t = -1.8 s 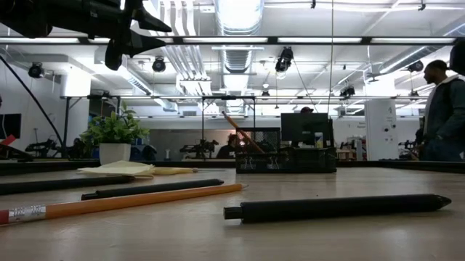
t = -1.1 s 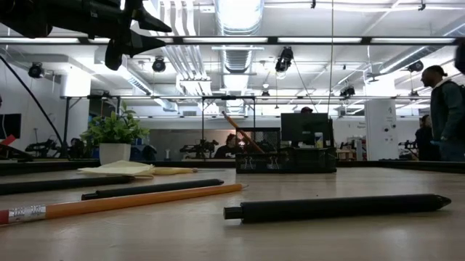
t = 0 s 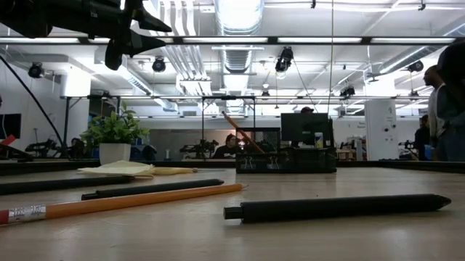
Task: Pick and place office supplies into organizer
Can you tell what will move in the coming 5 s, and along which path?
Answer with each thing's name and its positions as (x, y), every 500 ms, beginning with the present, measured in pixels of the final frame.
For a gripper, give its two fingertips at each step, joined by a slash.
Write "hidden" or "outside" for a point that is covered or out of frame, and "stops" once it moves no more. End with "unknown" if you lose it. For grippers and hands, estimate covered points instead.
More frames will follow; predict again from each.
black binder clip: hidden hidden hidden hidden hidden (396, 121) (337, 112) (298, 107) (259, 102) (249, 110) (253, 119)
robot's right gripper: outside outside outside outside outside (421, 114)/(413, 114) (344, 110)/(341, 110) (292, 107)/(291, 106) (258, 103)/(258, 103) (250, 110)/(251, 110) (255, 124)/(255, 124)

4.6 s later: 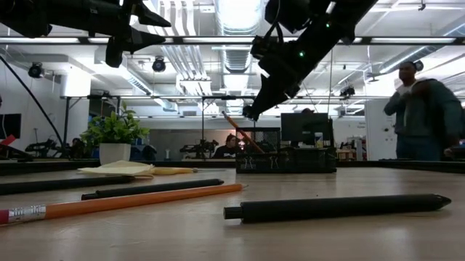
black binder clip: (249, 112) (254, 121) (256, 126) (254, 134) (252, 143) (252, 149) (249, 149) (249, 153) hidden hidden hidden
robot's right gripper: (250, 114)/(251, 114) (255, 125)/(256, 125) (259, 130)/(260, 131) (257, 137)/(258, 138) (254, 141)/(255, 141) (254, 149)/(255, 150) (253, 148)/(254, 149) (253, 148)/(256, 150) (249, 143)/(252, 146) (243, 125)/(246, 131) (241, 96)/(243, 103)

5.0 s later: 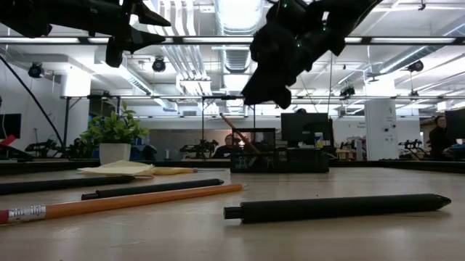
robot's right gripper: (241, 96)/(243, 103) (259, 50)/(260, 61) outside/(280, 3) outside outside outside outside outside outside outside outside

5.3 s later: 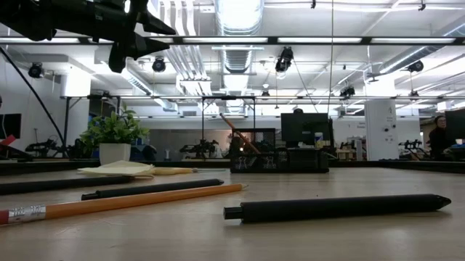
dark blue pen: hidden hidden hidden hidden hidden hidden hidden (382, 129) (302, 128) (266, 127) (253, 124)
robot's right gripper: outside outside outside outside outside outside outside (371, 131)/(367, 131) (295, 128)/(294, 128) (260, 125)/(260, 125) (246, 120)/(247, 119)

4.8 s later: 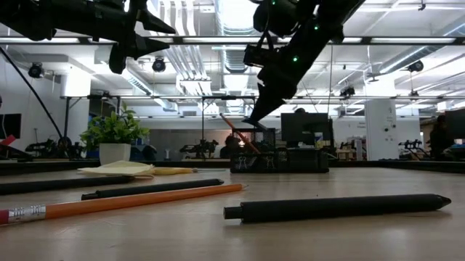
dark blue pen: (255, 124) (251, 124) (252, 132) (251, 142) (254, 145) (254, 147) hidden hidden hidden hidden hidden
robot's right gripper: (250, 122)/(251, 122) (245, 122)/(246, 121) (249, 130)/(249, 130) (248, 140)/(249, 139) (251, 143)/(252, 141) (252, 143)/(252, 141) (252, 144)/(252, 141) (252, 144)/(252, 140) (251, 143)/(253, 140) (244, 135)/(247, 133) (234, 116)/(237, 116)

